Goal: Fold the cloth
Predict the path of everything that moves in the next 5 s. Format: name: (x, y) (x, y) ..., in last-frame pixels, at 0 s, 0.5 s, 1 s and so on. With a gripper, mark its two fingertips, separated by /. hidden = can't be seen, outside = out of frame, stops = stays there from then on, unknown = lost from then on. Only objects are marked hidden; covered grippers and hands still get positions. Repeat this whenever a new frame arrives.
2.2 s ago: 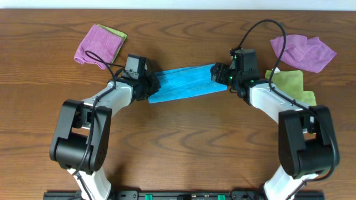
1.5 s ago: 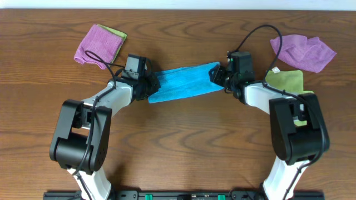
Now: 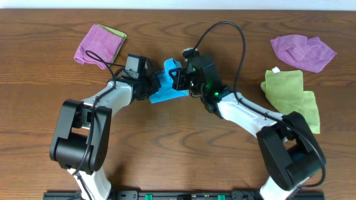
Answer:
blue cloth: (169, 82) (164, 83) (164, 83) (163, 84) (163, 83) (164, 83) (164, 83) (164, 83) (163, 75) (153, 44) (123, 14)
robot's left gripper: (158, 86)/(158, 85) (159, 84)/(159, 84) (148, 78)/(148, 78) (130, 70)/(131, 69) (122, 79)/(141, 66) (129, 85)/(146, 71) (138, 103)/(152, 87) (153, 106)/(166, 90) (157, 90)/(159, 87) (155, 30)/(156, 30) (112, 4)/(113, 4)
robot's right gripper: (170, 72)/(170, 72) (158, 74)/(158, 74) (158, 75)/(158, 75) (140, 79)/(148, 77) (166, 69)/(187, 63) (218, 104)/(243, 94) (233, 134)/(260, 129) (236, 136)/(263, 135) stops

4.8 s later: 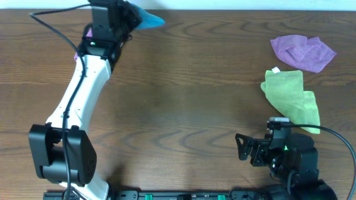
blue cloth: (139, 17) (100, 11) (97, 24) (100, 34) (100, 38) (101, 41) stops
robot's left gripper: (132, 7)/(133, 7) (92, 3)/(92, 3) (97, 19)/(98, 19) (95, 44)/(107, 35) (91, 48)/(110, 33) (85, 39)/(105, 24) (98, 25)/(98, 25) (102, 37)/(103, 37) (100, 40)/(100, 39) (89, 33)/(109, 20) (75, 35)/(100, 21)

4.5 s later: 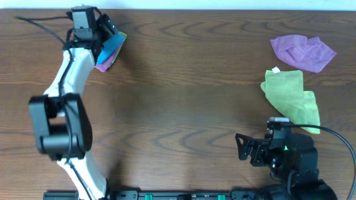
robot's left gripper: (89, 33)/(109, 20) (75, 35)/(100, 21) (63, 85)/(95, 73) (58, 128)/(92, 115) (76, 135)/(105, 127) (85, 143)/(111, 136) stops
robot's right gripper: (237, 135)/(264, 136) (237, 135)/(264, 136) (237, 135)/(264, 136) (237, 135)/(264, 136) (237, 136)/(263, 136) (237, 136)/(263, 136) (237, 136)/(263, 136) (237, 136)/(263, 136) (239, 135)/(267, 136) (250, 140)/(280, 138) (251, 139)/(280, 142)

